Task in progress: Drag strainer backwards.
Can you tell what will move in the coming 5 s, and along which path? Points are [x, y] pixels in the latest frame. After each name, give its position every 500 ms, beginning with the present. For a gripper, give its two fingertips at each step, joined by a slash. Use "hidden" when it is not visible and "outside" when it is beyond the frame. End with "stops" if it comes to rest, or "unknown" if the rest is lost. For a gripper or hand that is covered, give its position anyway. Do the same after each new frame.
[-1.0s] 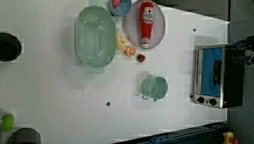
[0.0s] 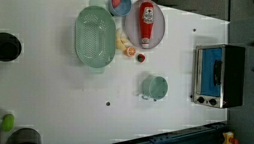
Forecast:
green oval strainer: [96, 37] [96, 37] [96, 37] [96, 37] [96, 42] [95, 43] [95, 51] [96, 63] [97, 74] [96, 85] [95, 97]
black robot gripper: outside outside [126, 48]/[132, 69] [102, 42]/[105, 63] [91, 48]/[92, 66] [89, 50]/[91, 70] [89, 58]/[91, 79] [89, 69]/[92, 90] [88, 79]/[92, 100] [86, 90]/[89, 111] [83, 101]/[87, 122]

